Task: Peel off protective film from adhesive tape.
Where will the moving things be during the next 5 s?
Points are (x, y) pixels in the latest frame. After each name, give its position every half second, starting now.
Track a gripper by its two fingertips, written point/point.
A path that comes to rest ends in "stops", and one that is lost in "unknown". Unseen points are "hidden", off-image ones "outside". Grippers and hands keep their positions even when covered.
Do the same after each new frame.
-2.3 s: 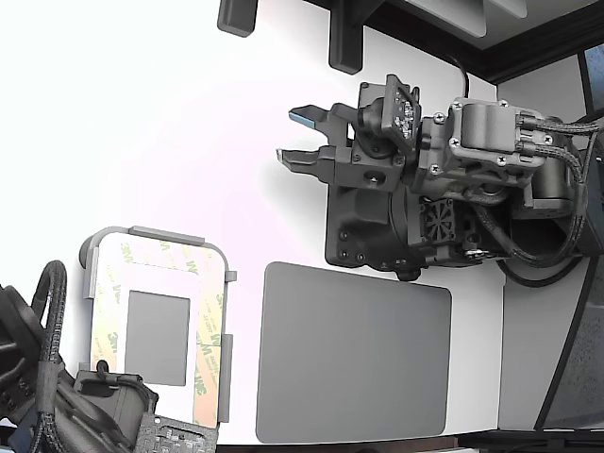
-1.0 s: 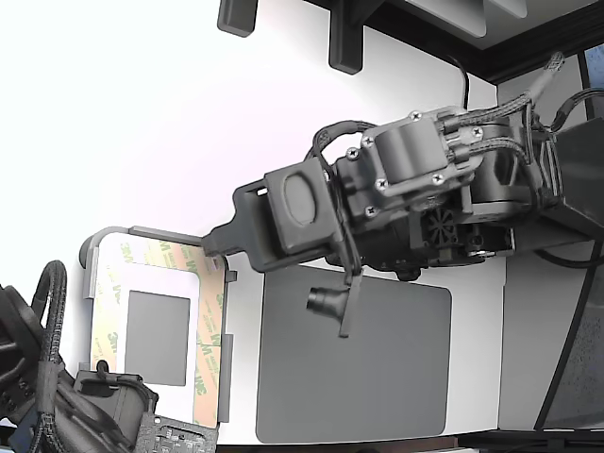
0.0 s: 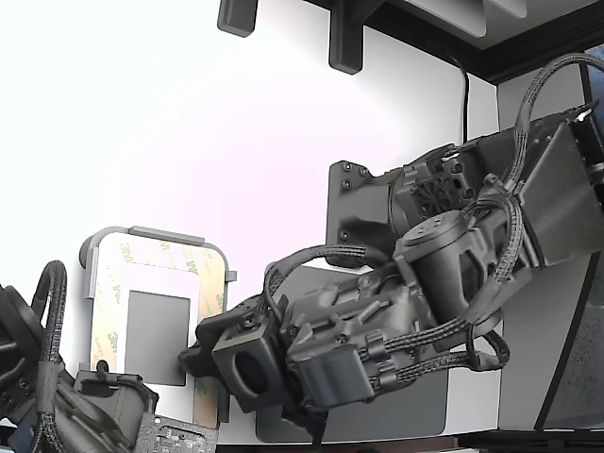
right gripper: (178, 358)/(187, 364) (176, 372)/(185, 377) (173, 386)/(183, 389) (170, 400)/(181, 402) (169, 402)/(181, 403) (169, 404)/(181, 404) (170, 403)/(183, 403) (171, 404)/(183, 404) (172, 404)/(183, 404) (173, 406)/(184, 406) (175, 410)/(186, 410)

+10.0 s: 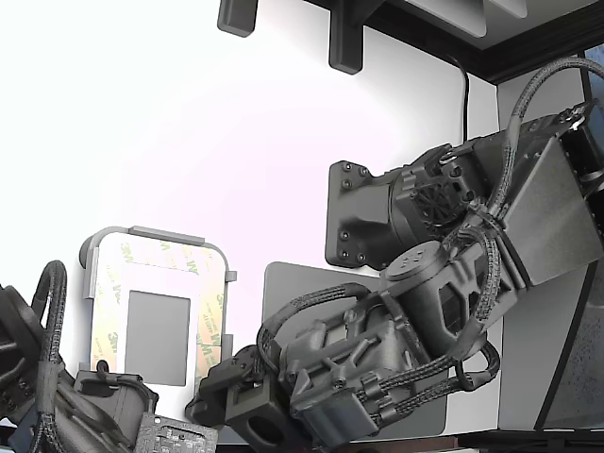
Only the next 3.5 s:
right gripper: (186, 410)/(192, 411) (182, 408)/(187, 408) (178, 403)/(183, 403) (176, 396)/(179, 394) (182, 385)/(185, 378) (206, 358)/(210, 344) (255, 274)/(264, 241) (283, 193)/(294, 141)

